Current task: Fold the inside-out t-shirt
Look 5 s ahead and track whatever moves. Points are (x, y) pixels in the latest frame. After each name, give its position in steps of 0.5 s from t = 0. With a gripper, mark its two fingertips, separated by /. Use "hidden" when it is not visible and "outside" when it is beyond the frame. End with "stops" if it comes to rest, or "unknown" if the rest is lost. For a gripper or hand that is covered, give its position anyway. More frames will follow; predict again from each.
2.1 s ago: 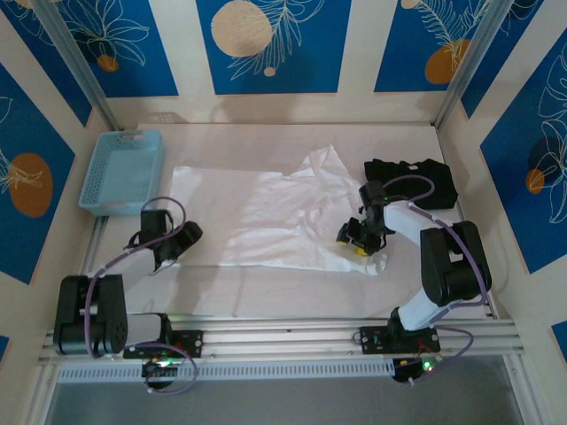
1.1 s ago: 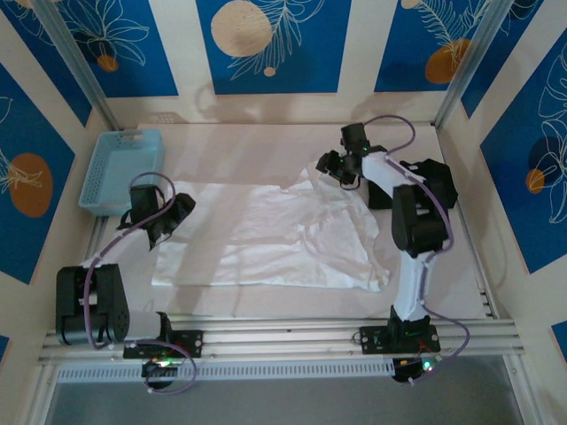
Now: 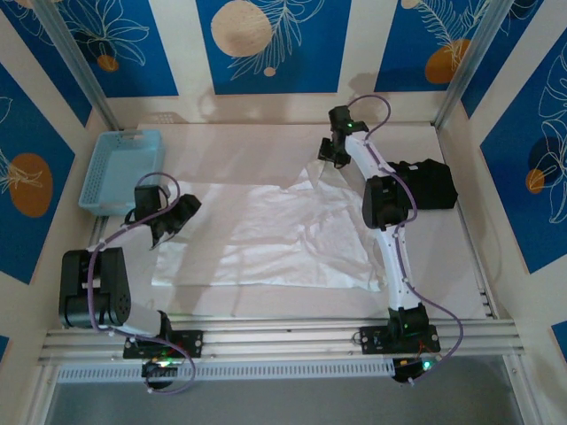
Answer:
white t-shirt: (276, 232) (276, 232) (276, 232) (276, 232) (276, 231) (276, 232) (274, 240) (273, 249) stops
robot's left gripper: (187, 216)/(198, 204) (172, 186)/(187, 176) (169, 178)/(186, 174) (172, 183)/(187, 180) (181, 180)/(181, 180) (174, 177)/(174, 177) (173, 207)/(173, 207) (169, 218)/(169, 218) (159, 236)/(171, 229) (193, 231)/(206, 226) (194, 232)/(207, 227)
robot's right gripper: (323, 158)/(333, 160) (327, 156)/(327, 156) (324, 156)/(324, 156) (324, 156)/(324, 156) (324, 154)/(324, 154) (336, 147)/(336, 147) (351, 186)/(351, 186) (357, 204)/(357, 204) (357, 240)/(365, 244) (322, 237)/(334, 238) (311, 249)/(320, 249)

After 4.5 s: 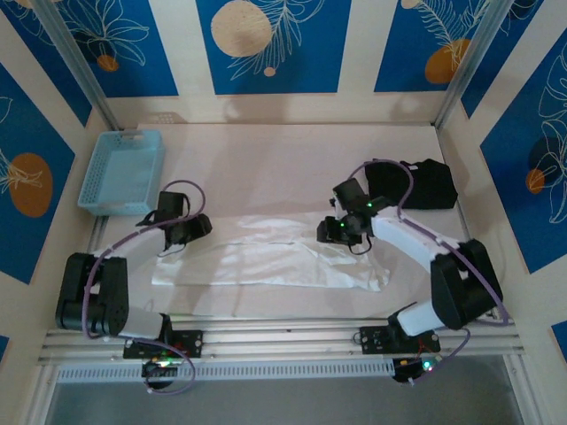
robot's left gripper: (193, 231)/(206, 226) (194, 232)/(207, 227) (194, 232)/(208, 227) (194, 231)/(208, 226) (194, 231)/(208, 226) (195, 230)/(208, 225) (195, 230)/(208, 225) (194, 229)/(208, 224) (182, 229)/(197, 222) stops
robot's right gripper: (322, 237)/(335, 238) (311, 248)/(321, 249) (312, 256)/(312, 256) (309, 260)/(309, 260) (312, 257)/(318, 255) (309, 261)/(309, 261) (292, 270)/(300, 268) (336, 262)/(341, 264) (335, 269)/(345, 272) (329, 263)/(340, 266) (334, 257)/(350, 262)

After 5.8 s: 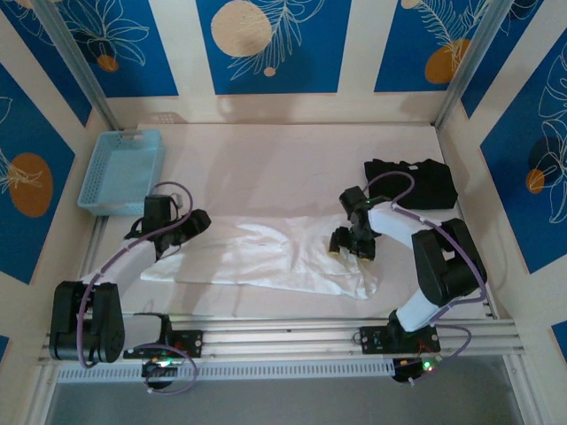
white t-shirt: (265, 253) (264, 253) (285, 249) (322, 242) (327, 244) (309, 250) (292, 252) (282, 252) stops
robot's left gripper: (192, 229)/(206, 220) (192, 230)/(207, 222) (186, 235)/(202, 226) (211, 242)/(225, 236) (246, 252)/(261, 249) (218, 241)/(235, 236) (198, 246)/(216, 240) (186, 251)/(203, 242) (239, 233)/(262, 240) (249, 231)/(265, 235) (216, 234)/(227, 234)
robot's right gripper: (336, 252)/(358, 256) (332, 252)/(332, 252) (365, 241)/(365, 241) (393, 224)/(394, 224) (400, 211)/(401, 211) (332, 216)/(333, 216) (273, 232)/(276, 230) (243, 264)/(258, 255) (290, 268)/(307, 267) (272, 275)/(282, 274) (237, 291)/(242, 288)

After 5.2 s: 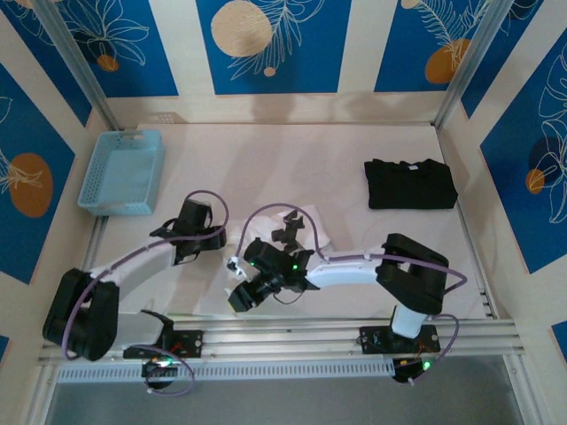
robot's left gripper: (203, 237)/(220, 235) (221, 235)/(238, 234) (207, 240)/(222, 239) (216, 242)/(234, 241) (234, 282)/(246, 281) (232, 245)/(245, 244) (226, 197)/(245, 196) (210, 227)/(229, 221) (219, 229)/(235, 222) (222, 228)/(231, 223) (237, 218)/(239, 217)
robot's right gripper: (231, 304)/(238, 297) (246, 286)/(252, 281) (236, 307)/(242, 302) (271, 241)/(281, 238) (289, 243)/(299, 243) (291, 271)/(302, 271) (277, 247)/(290, 247) (290, 202)/(309, 204) (283, 202)/(302, 202) (280, 203)/(295, 203) (281, 202)/(289, 203)

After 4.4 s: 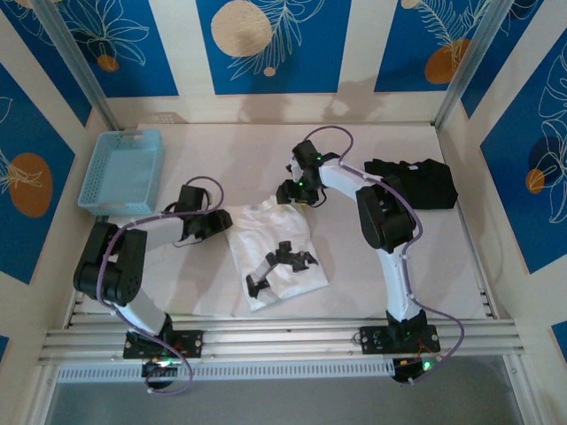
white t-shirt: (275, 251) (275, 250) (279, 248) (282, 222) (274, 131) (283, 222) (285, 244) (279, 242) (280, 240) (287, 236) (294, 231)
robot's left gripper: (220, 229)/(231, 224) (230, 222)/(234, 220) (243, 212)/(243, 212) (242, 188)/(242, 188) (233, 118)/(234, 118) (246, 214)/(246, 214) (245, 237)/(245, 237) (234, 233)/(243, 231) (232, 233)/(248, 230) (240, 240)/(247, 238) (232, 238)/(249, 233)
robot's right gripper: (281, 203)/(295, 203) (281, 202)/(291, 202) (290, 199)/(292, 199) (291, 175)/(293, 175) (299, 103)/(301, 103) (306, 215)/(309, 214) (317, 230)/(320, 231) (303, 220)/(314, 221) (305, 227)/(326, 231) (291, 236)/(305, 239) (309, 225)/(311, 225)

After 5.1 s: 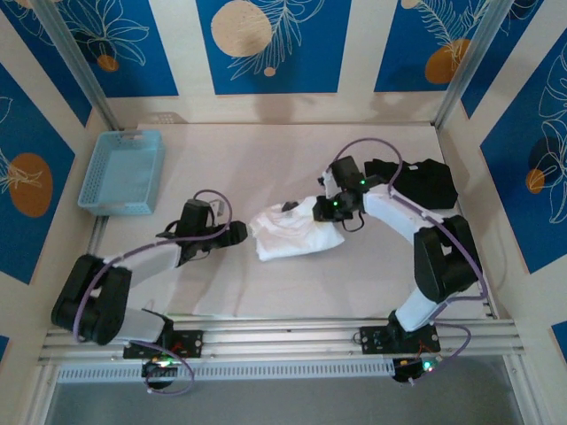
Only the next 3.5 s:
white t-shirt: (296, 230) (355, 187) (381, 166) (416, 182) stops
robot's left gripper: (226, 235)/(245, 231) (219, 227)/(239, 223) (218, 230)/(239, 226) (223, 231)/(243, 227) (216, 227)/(237, 223) (166, 216)/(199, 213) (166, 207)/(198, 209) (168, 203)/(199, 205)
robot's right gripper: (317, 216)/(319, 216) (368, 163)/(371, 162) (392, 148)/(394, 147) (431, 170)/(447, 169) (414, 151)/(445, 151) (362, 219)/(394, 220) (361, 202)/(391, 203) (360, 197)/(389, 196)

